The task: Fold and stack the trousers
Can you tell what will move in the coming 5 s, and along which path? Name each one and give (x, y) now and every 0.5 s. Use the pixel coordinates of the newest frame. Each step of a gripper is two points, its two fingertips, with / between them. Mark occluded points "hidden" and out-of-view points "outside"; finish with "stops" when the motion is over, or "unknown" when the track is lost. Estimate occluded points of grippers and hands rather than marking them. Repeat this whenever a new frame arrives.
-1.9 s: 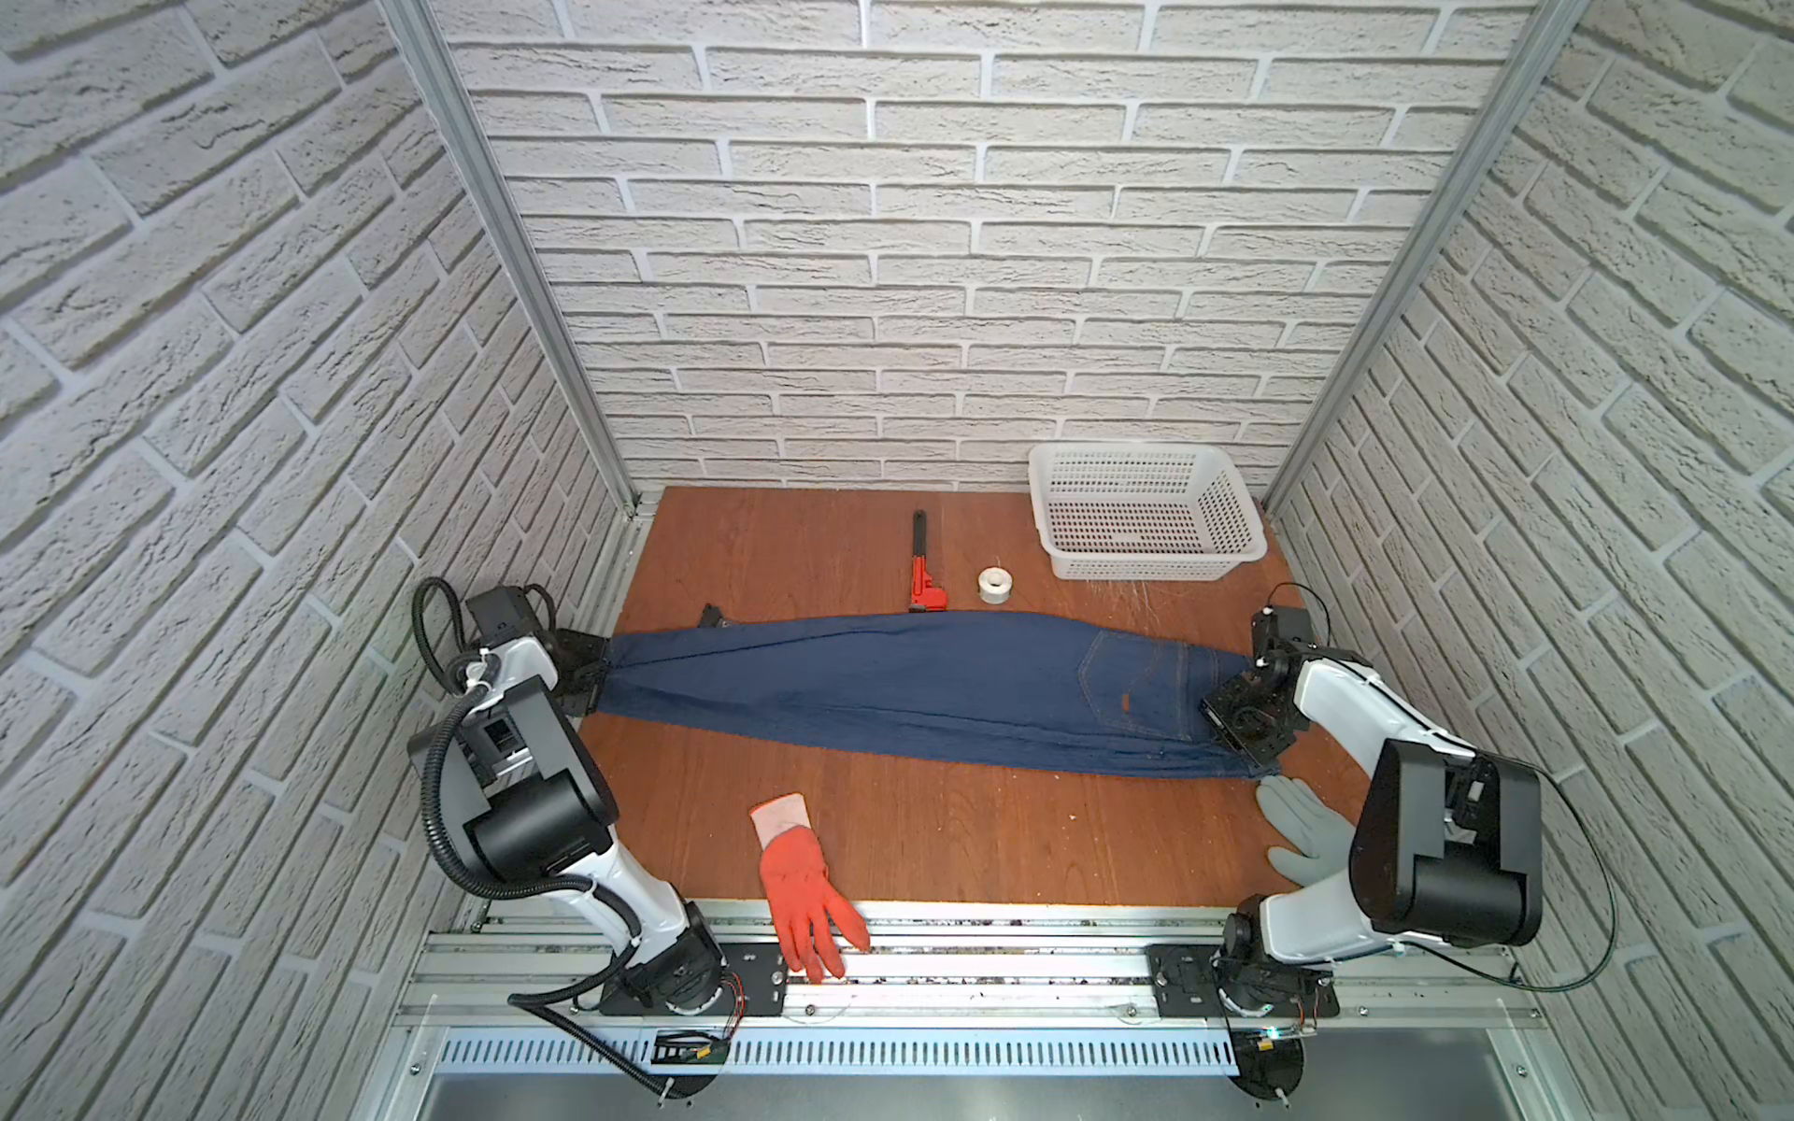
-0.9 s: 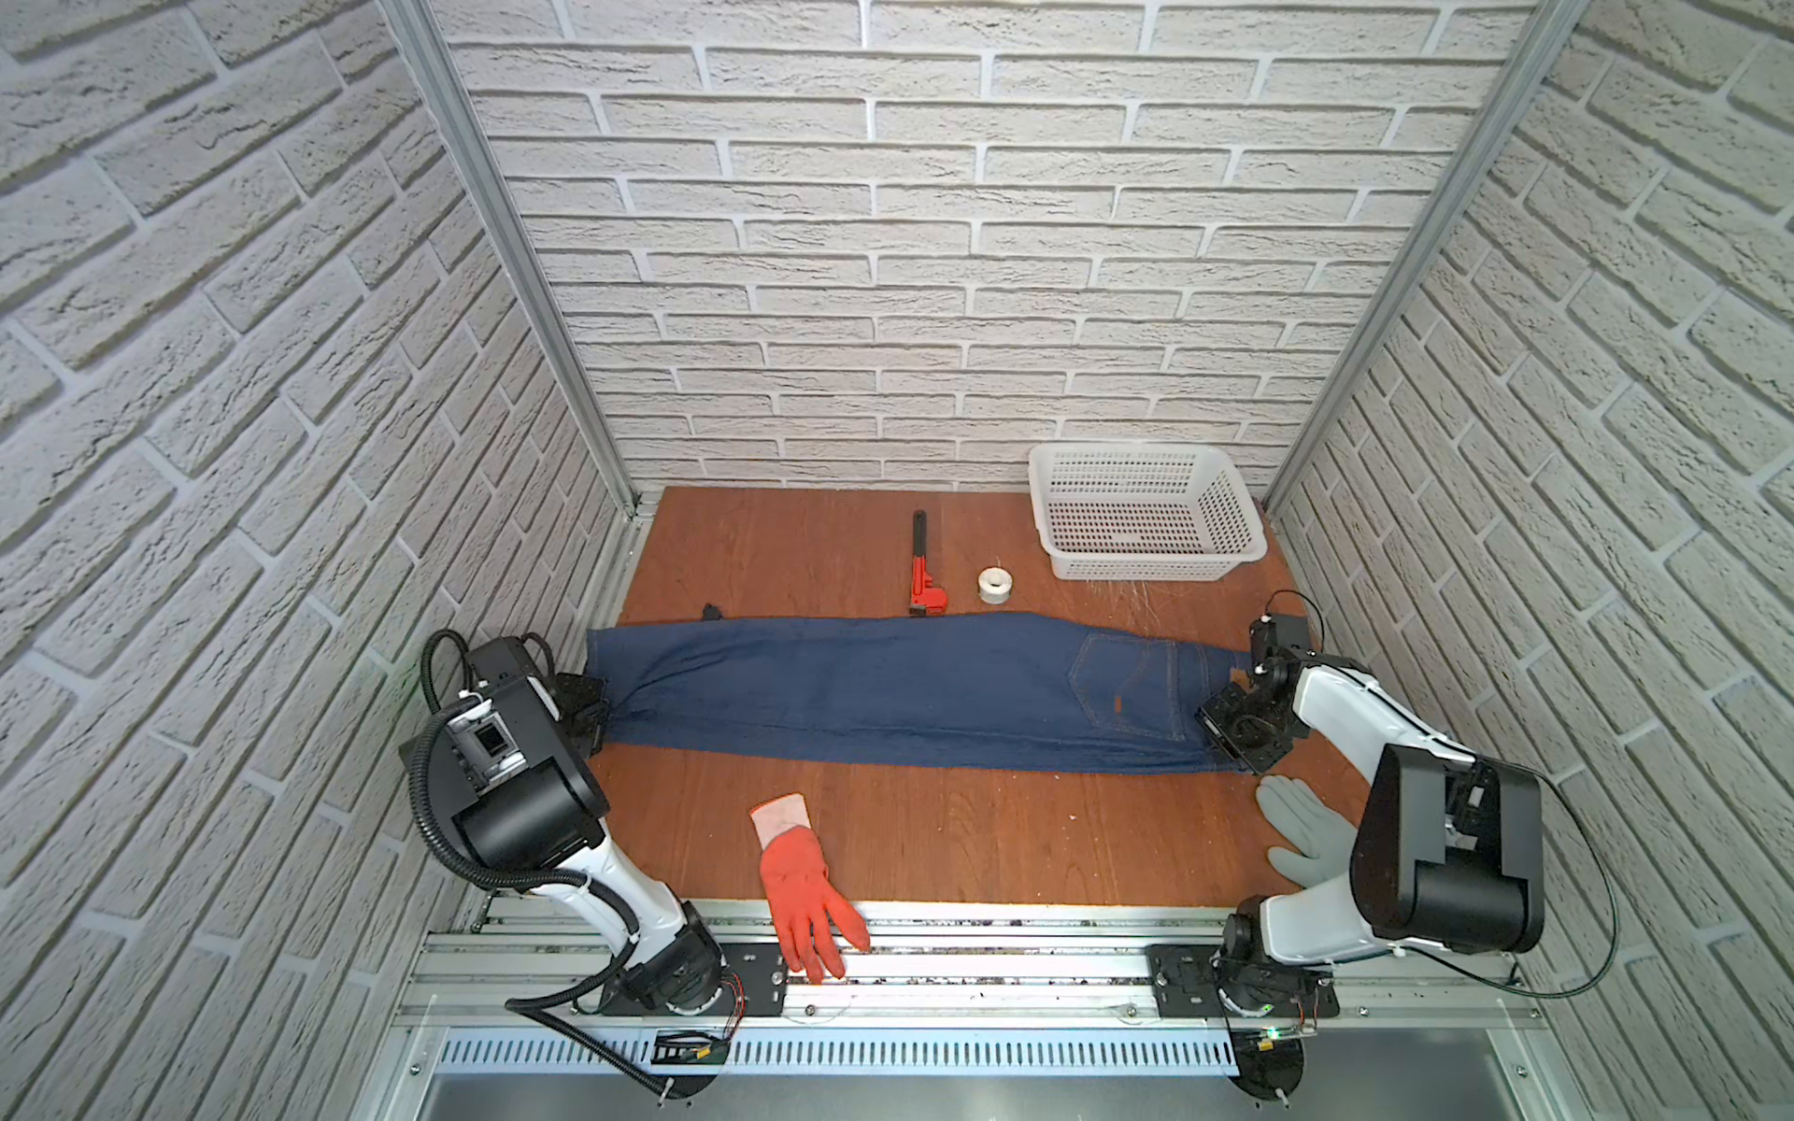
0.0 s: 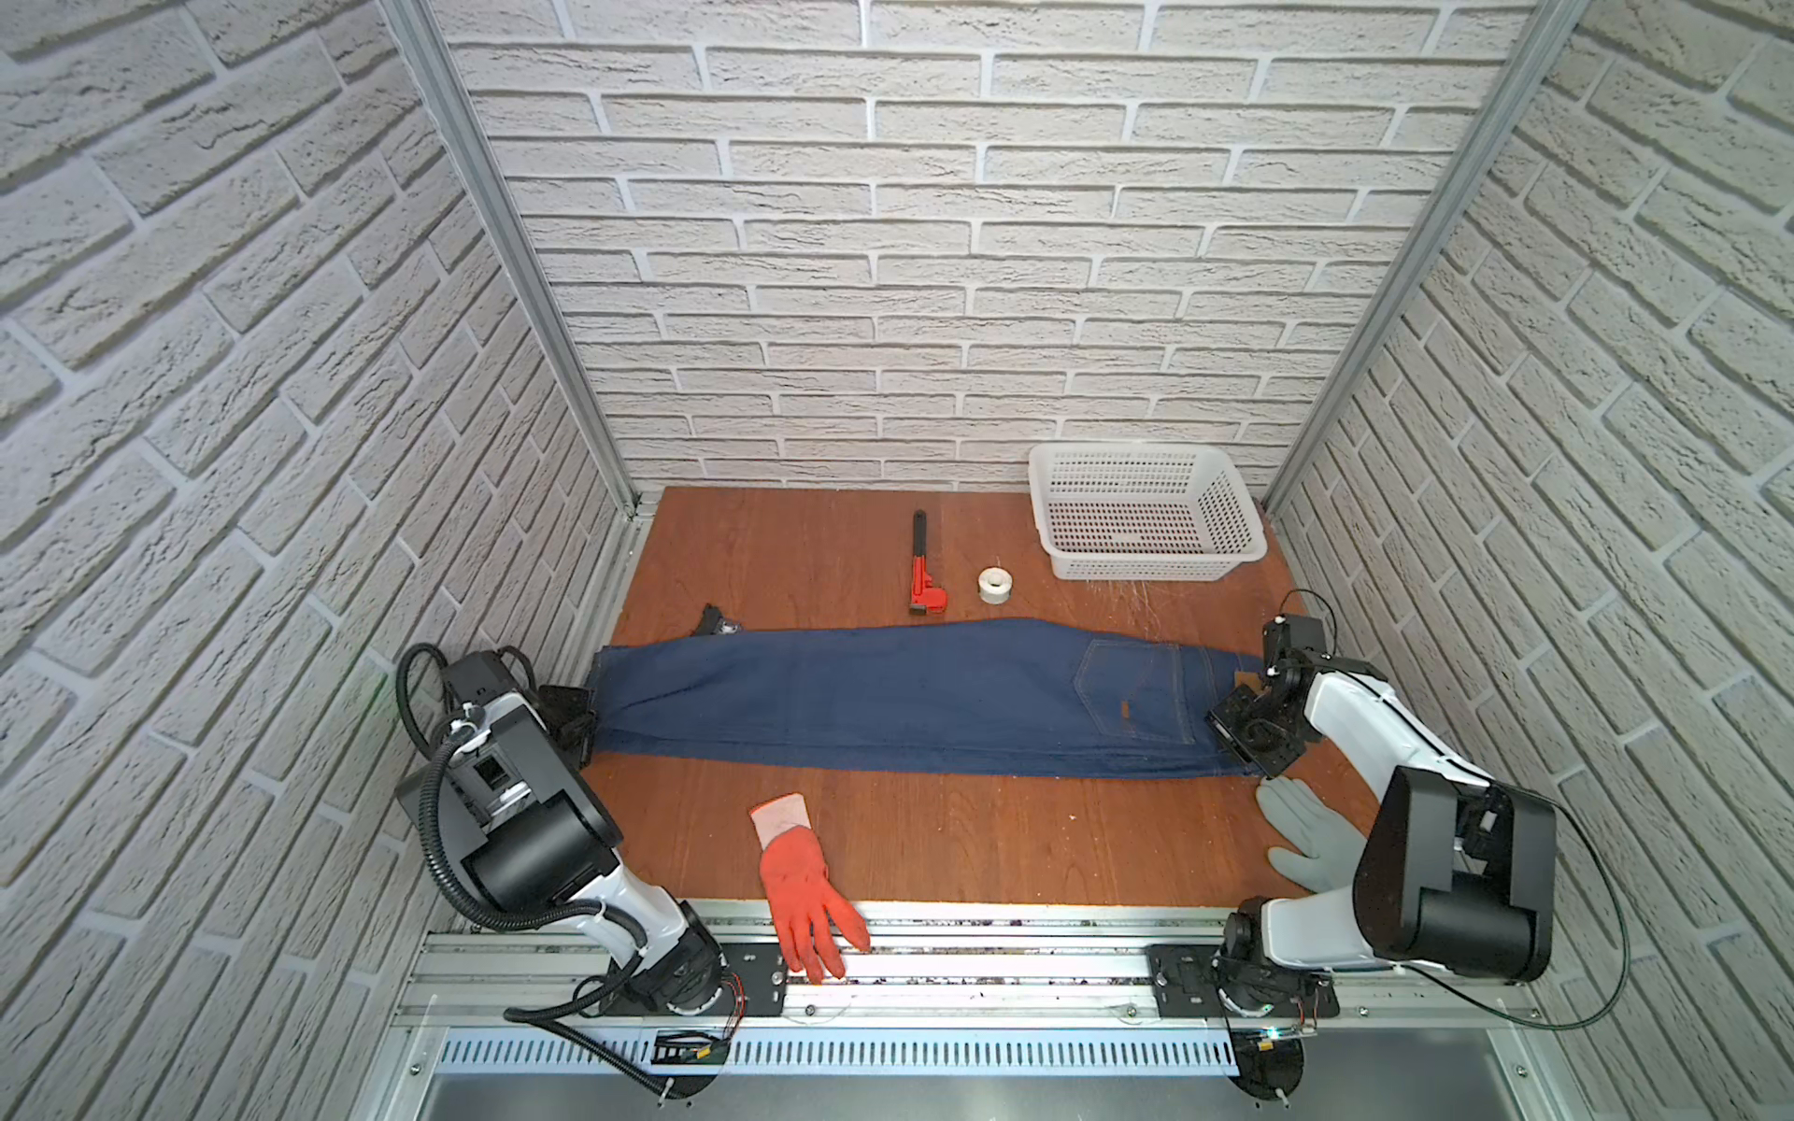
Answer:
robot's left gripper: (588, 718)/(588, 718) (574, 701)/(574, 700) (586, 729)/(586, 724) (538, 716)/(546, 653) (545, 703)/(563, 637) (564, 707)/(594, 647) (578, 705)/(614, 651) (571, 706)/(609, 665) (568, 727)/(607, 689) (576, 731)/(601, 707) (588, 716)/(590, 715)
robot's right gripper: (1221, 750)/(1223, 752) (1229, 732)/(1231, 733) (1226, 758)/(1230, 762) (1240, 702)/(1274, 735) (1100, 700)/(1123, 711) (1082, 719)/(1102, 725) (1102, 716)/(1124, 722) (1105, 720)/(1126, 725) (1092, 718)/(1110, 723) (1082, 720)/(1099, 723) (1080, 720)/(1096, 724)

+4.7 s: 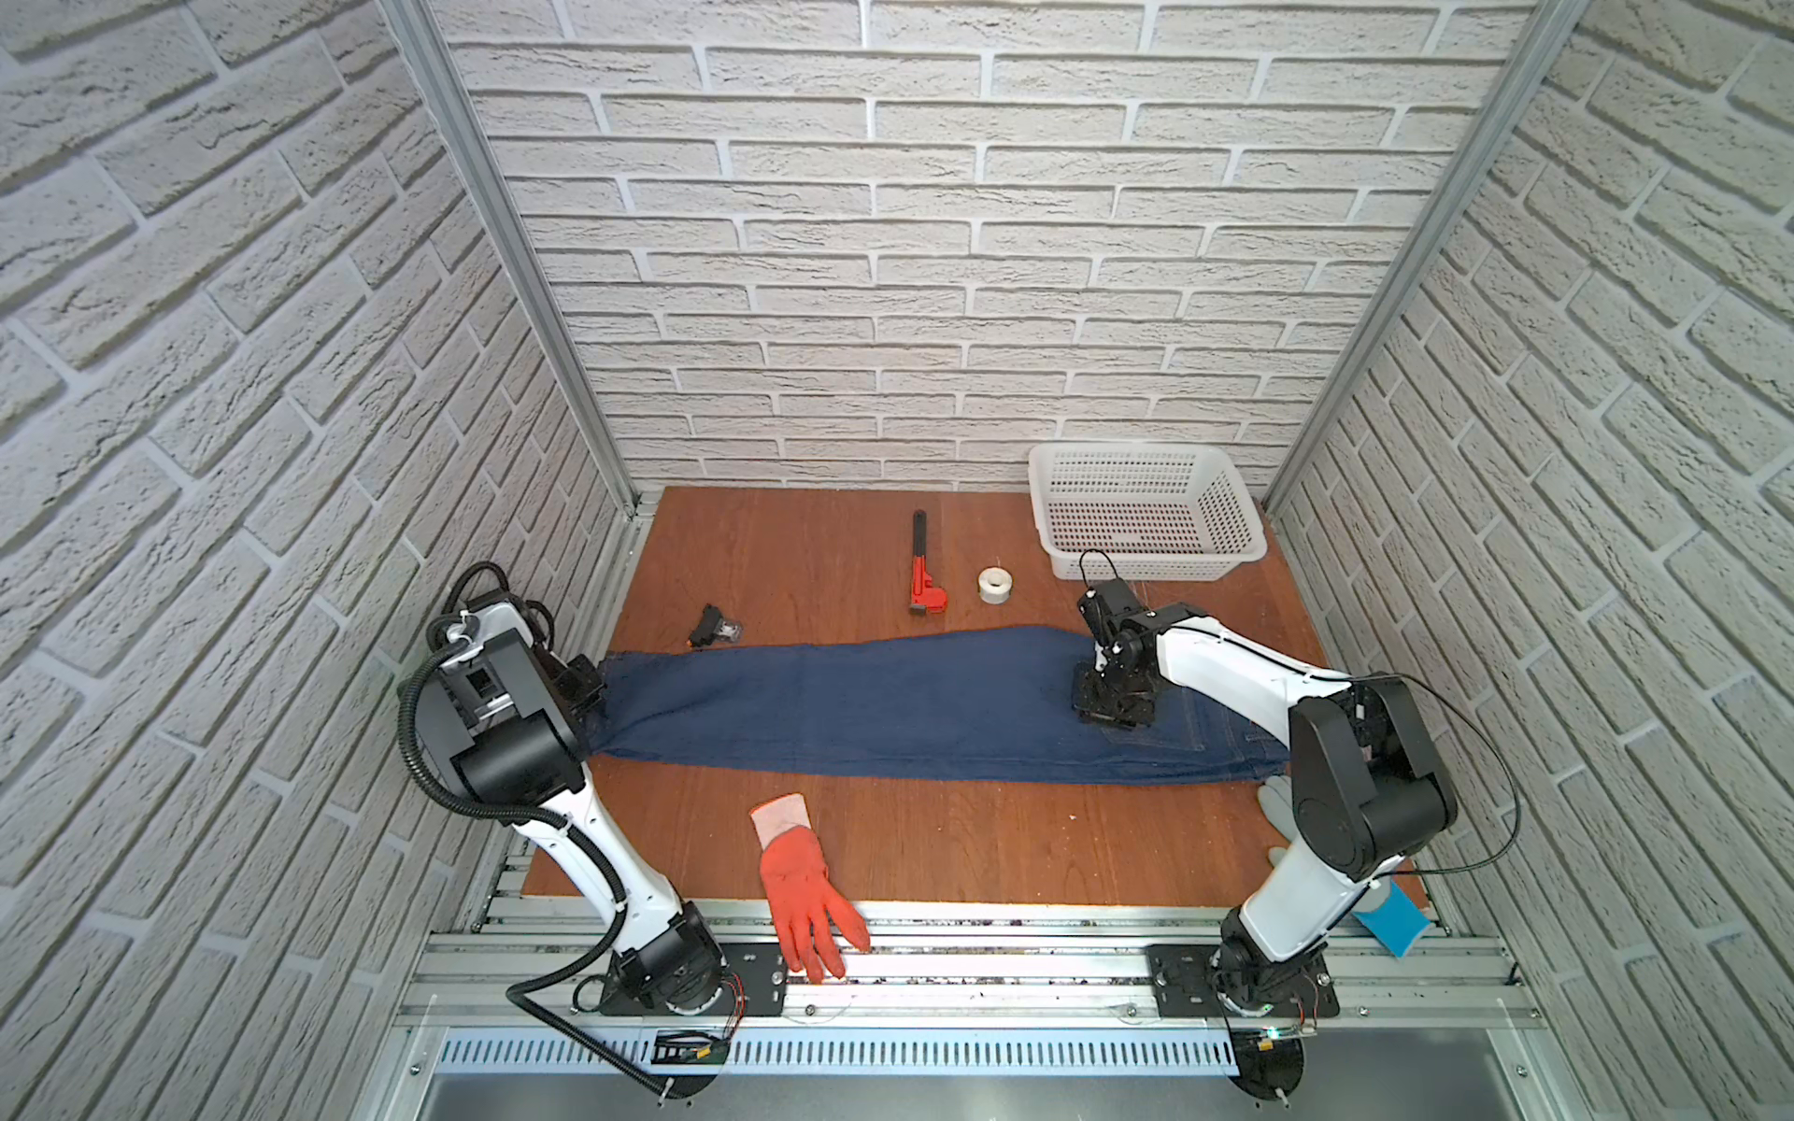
blue denim trousers: (939, 703) (916, 698) (893, 693) (866, 689) (873, 690) (922, 695) (950, 695) stops
robot's left gripper: (582, 727)/(596, 714) (583, 695)/(585, 693) (561, 640)/(564, 638) (517, 631)/(519, 629) (539, 613)/(542, 611) (719, 636)/(721, 634) (848, 661)/(850, 660) (889, 657)/(892, 656) (900, 669)/(902, 668) (906, 681)/(909, 681) (906, 694)/(925, 688)
robot's right gripper: (1081, 720)/(1098, 724) (1075, 721)/(1092, 724) (1053, 722)/(1069, 726) (1007, 722)/(1021, 724) (981, 707)/(997, 710) (1018, 664)/(1036, 667) (1061, 664)/(1080, 669) (1068, 668)/(1087, 673) (1068, 670)/(1087, 675) (1067, 677)/(1086, 682) (1064, 686)/(1082, 691)

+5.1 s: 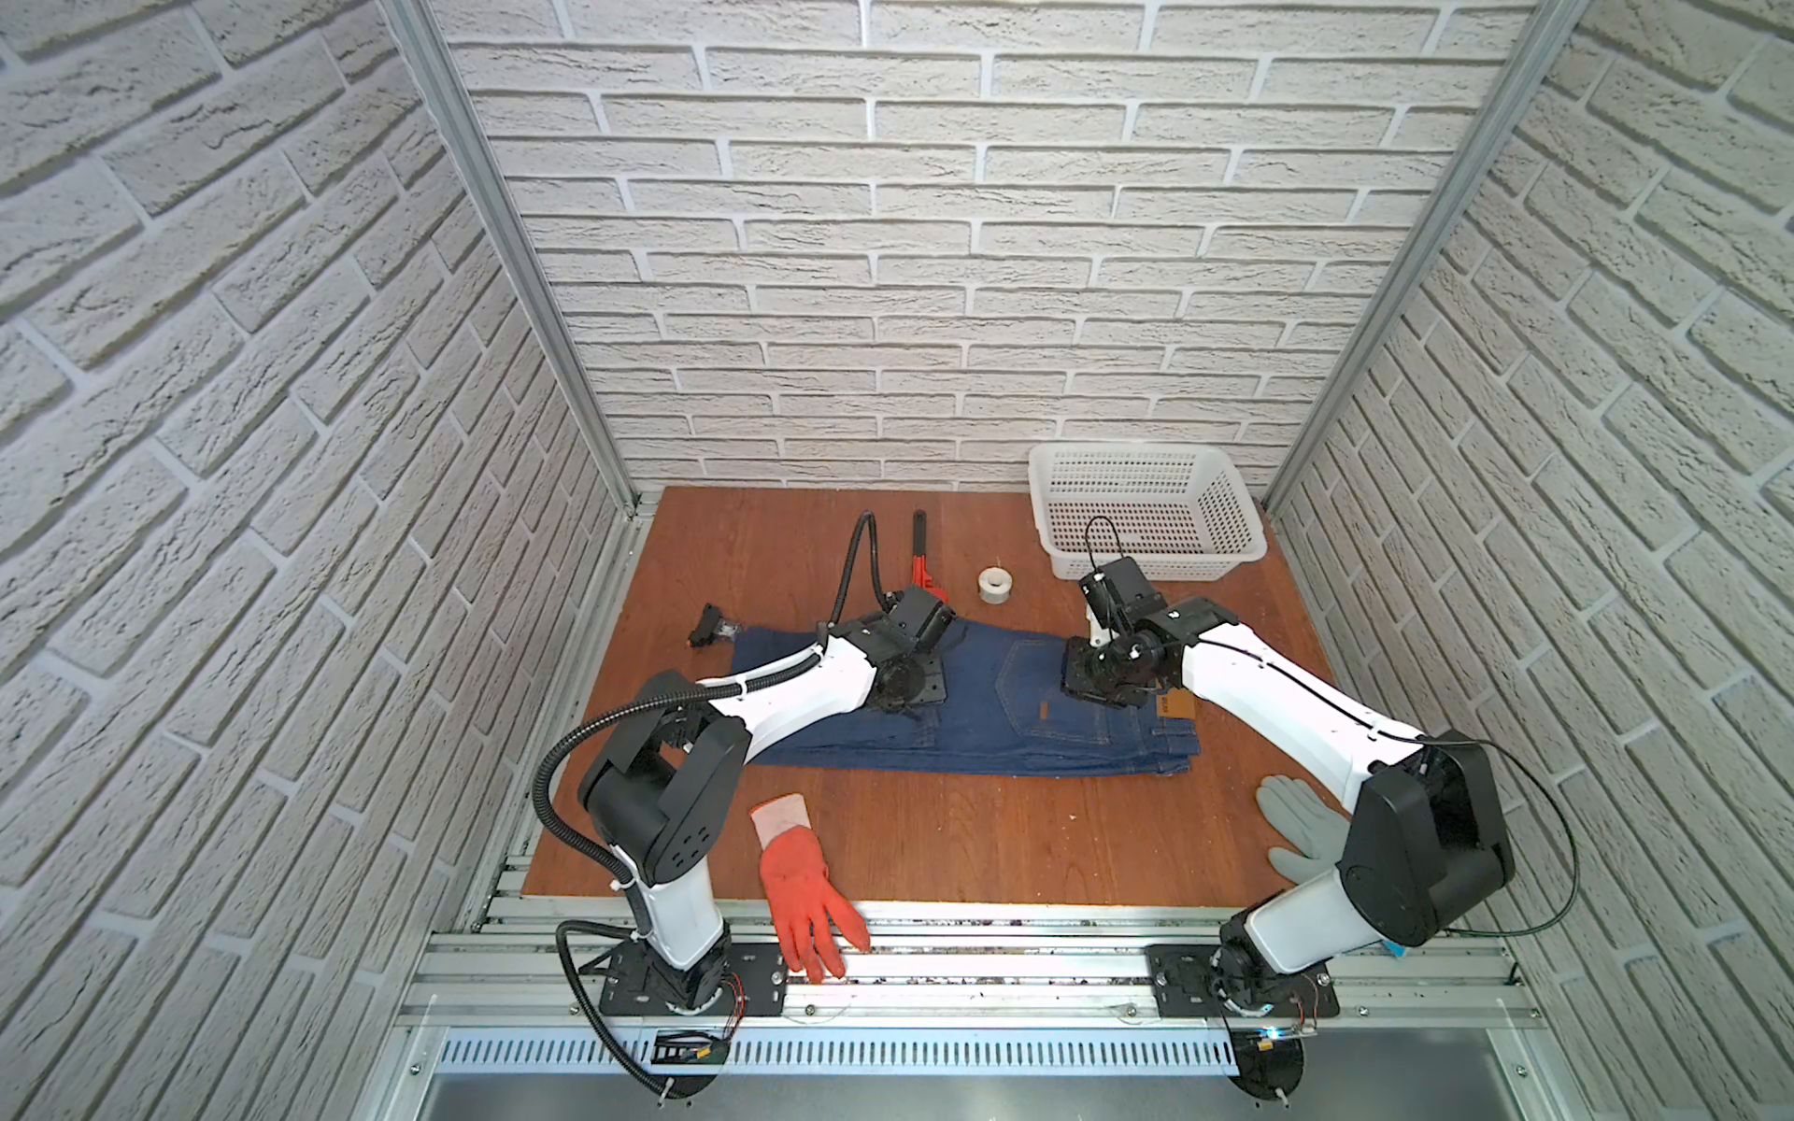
blue denim trousers: (959, 695) (959, 695) (959, 695) (959, 695) (959, 695) (959, 695) (955, 695) (933, 695) (891, 698) (850, 704) (850, 707)
robot's left gripper: (906, 691)/(935, 683) (839, 619)/(886, 601) (705, 686)/(748, 660) (688, 703)/(729, 674) (703, 708)/(741, 678) (718, 719)/(750, 692) (739, 714)/(752, 701) (737, 695)/(738, 694) (689, 689)/(690, 688) (656, 687)/(658, 687) (636, 679)/(637, 678)
robot's right gripper: (1063, 686)/(1082, 691) (1018, 683)/(1035, 687) (947, 686)/(965, 688) (932, 688)/(946, 691) (923, 701)/(934, 703) (925, 711)/(936, 713) (925, 712)/(934, 713) (916, 715)/(931, 717) (932, 682)/(961, 685) (1053, 686)/(1088, 695) (1069, 692)/(1104, 703)

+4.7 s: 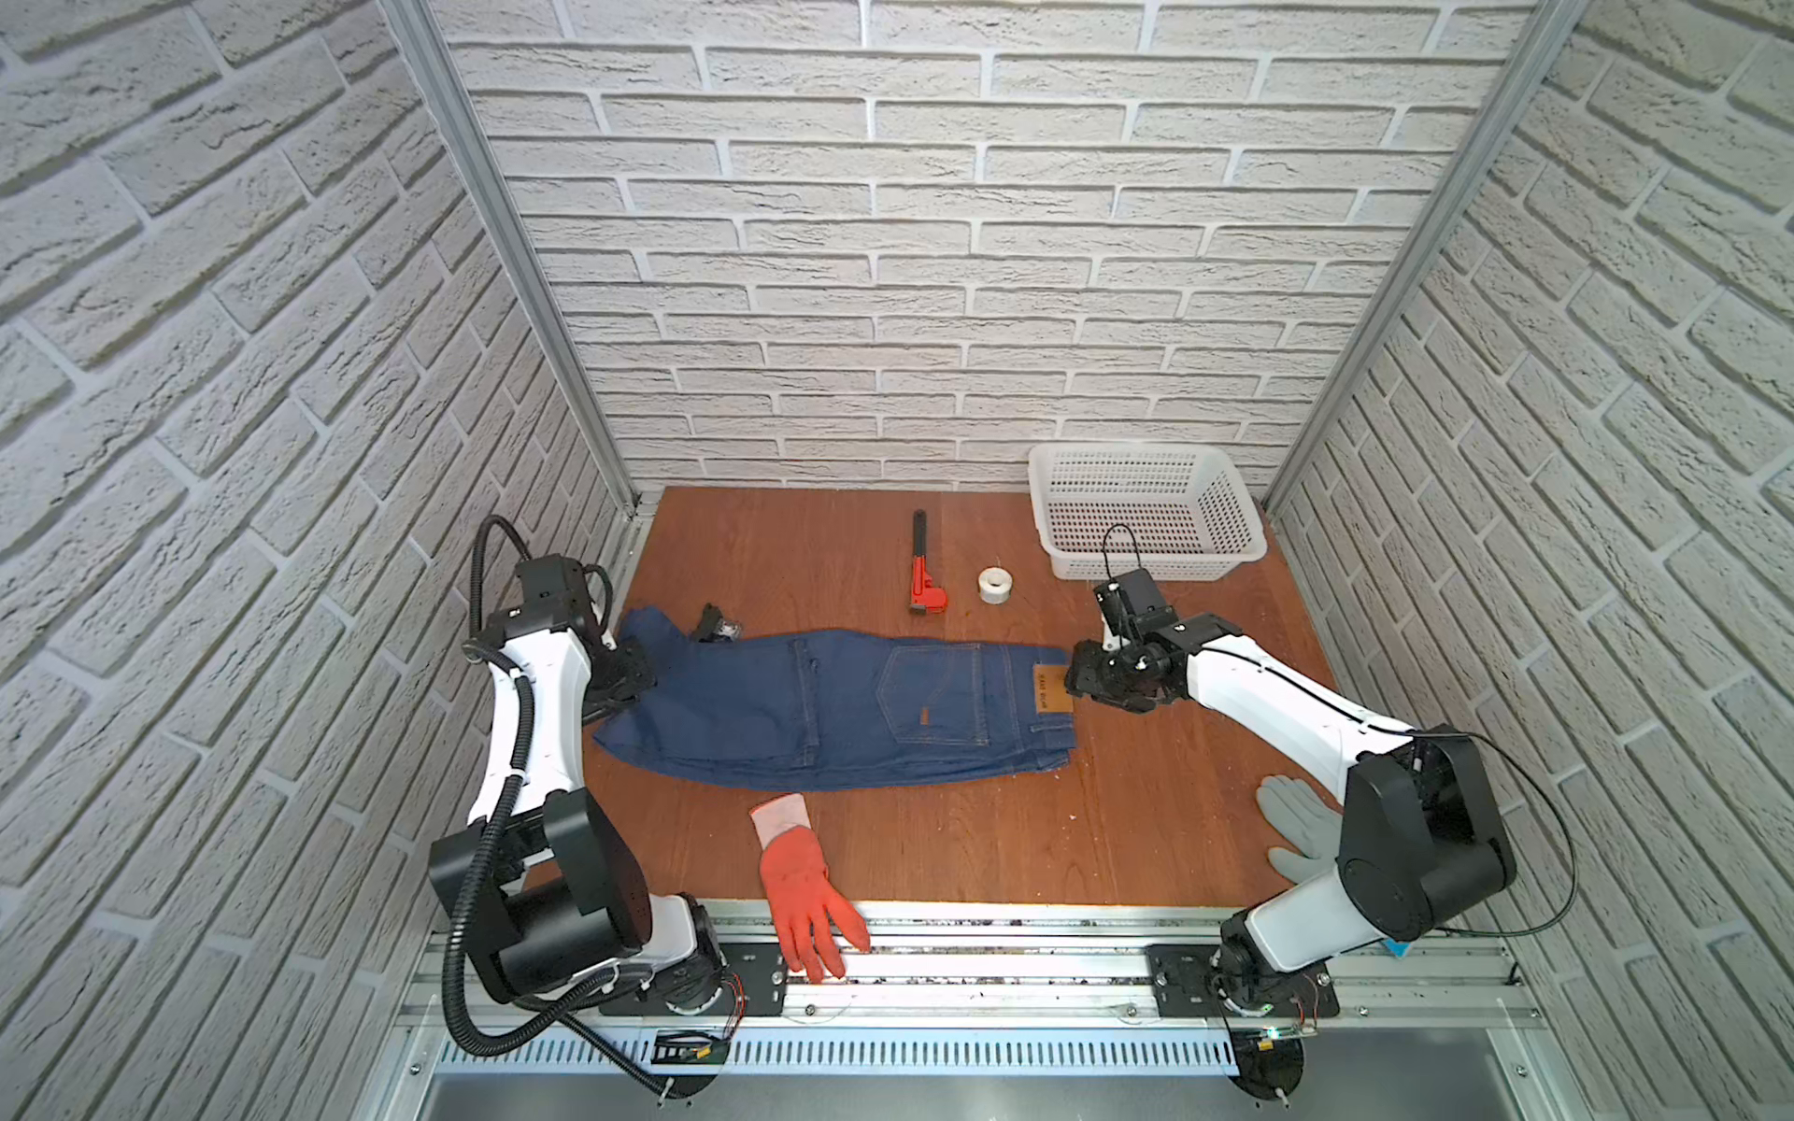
blue denim trousers: (835, 706) (860, 707) (885, 708) (909, 709) (918, 704) stops
robot's left gripper: (630, 692)/(631, 692) (671, 668)/(673, 667) (785, 660)/(786, 660) (901, 660)/(902, 659) (983, 668)/(984, 668) (1013, 677)/(1014, 677) (1006, 691)/(1028, 689) (966, 629)/(1012, 622) (858, 689)/(895, 672) (831, 688)/(865, 668) (801, 684)/(837, 664)
robot's right gripper: (1067, 682)/(1103, 693) (1055, 695)/(1087, 706) (1021, 703)/(1047, 713) (1016, 710)/(1031, 716) (1010, 713)/(1025, 718) (1009, 713)/(1026, 718) (1020, 712)/(1047, 720) (1046, 662)/(1078, 669) (1003, 700)/(1018, 703) (1003, 703)/(1025, 708) (1007, 714)/(1025, 717)

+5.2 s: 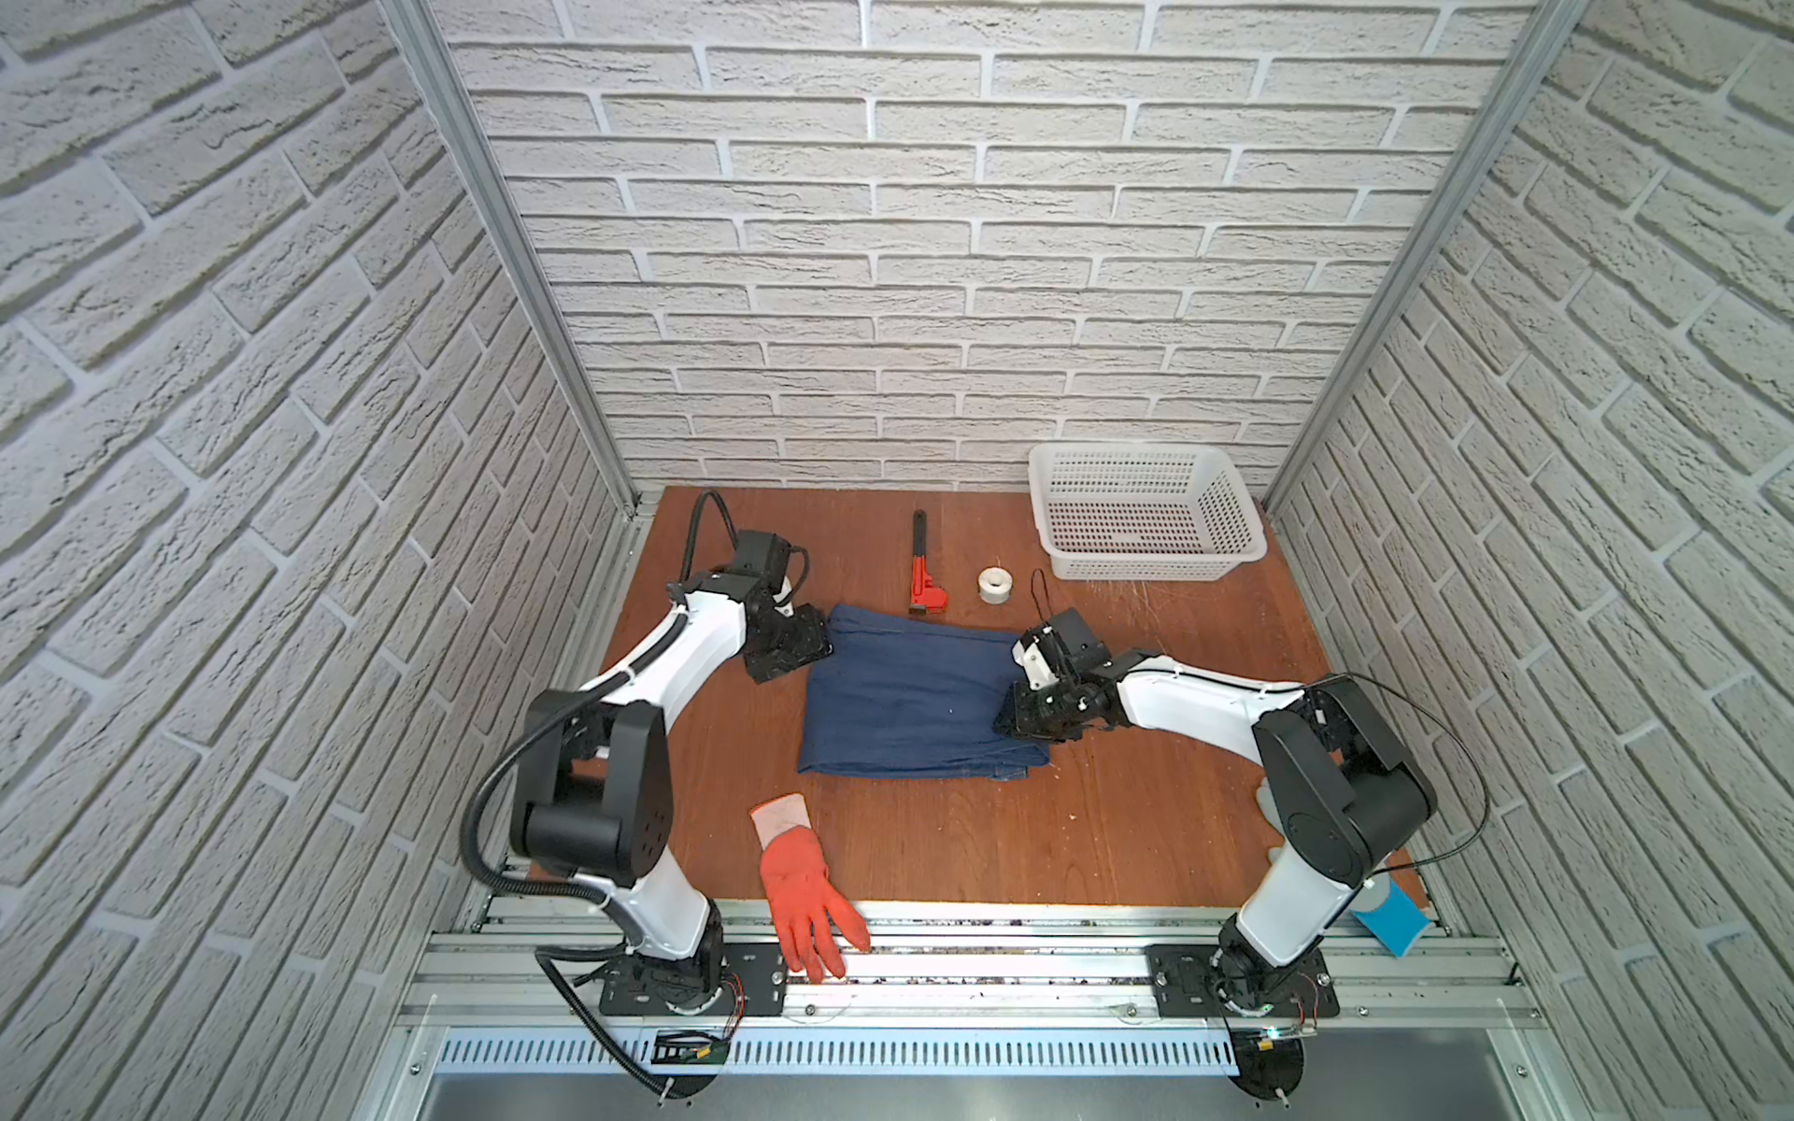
blue denim trousers: (922, 695) (904, 693) (905, 695) (895, 684) (875, 660) (846, 626) (806, 596) (785, 592) (772, 581) (760, 565) (752, 553)
small black tool: hidden hidden (712, 625) hidden hidden hidden hidden hidden hidden (622, 611) (622, 611)
robot's left gripper: (794, 667)/(833, 646) (814, 672)/(863, 658) (855, 712)/(920, 708) (834, 706)/(893, 704) (799, 661)/(856, 662) (782, 621)/(834, 619) (734, 596)/(783, 581) (736, 591)/(790, 573) (747, 617)/(801, 598) (734, 603)/(787, 586) (726, 581)/(776, 559)
robot's right gripper: (994, 730)/(1012, 732) (967, 716)/(994, 717) (1032, 661)/(1065, 656) (1033, 675)/(1066, 669) (1027, 667)/(1060, 662) (1014, 652)/(1047, 647) (1003, 644)/(1036, 640) stops

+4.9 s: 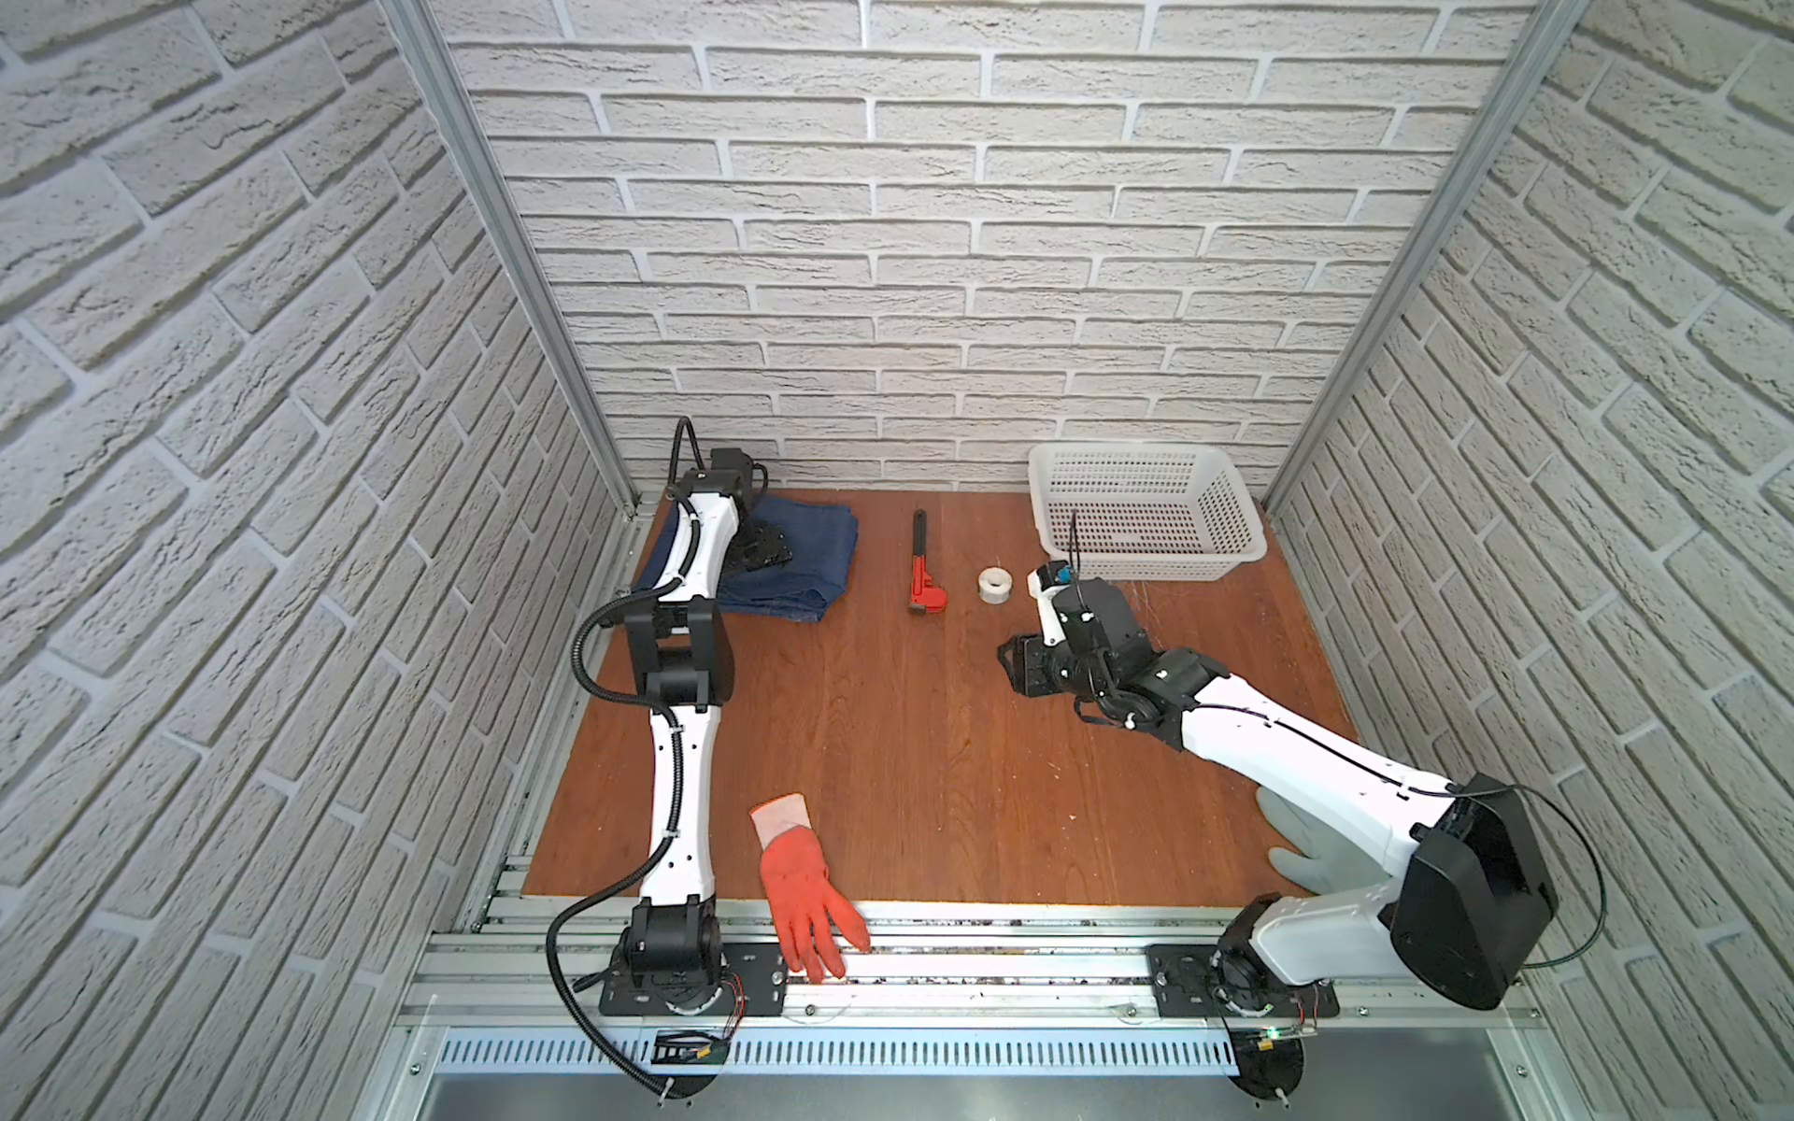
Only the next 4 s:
robot's left gripper: (725, 582)/(775, 561) (737, 571)/(782, 541) (719, 517)/(772, 484) (622, 671)/(686, 632) (601, 694)/(666, 653) (626, 695)/(690, 664) (658, 670)/(723, 652) stops
robot's right gripper: (998, 653)/(1030, 649) (997, 653)/(1029, 648) (1029, 627)/(1064, 623) (1129, 637)/(1172, 637) (1165, 656)/(1209, 660) (1135, 655)/(1195, 656) stops

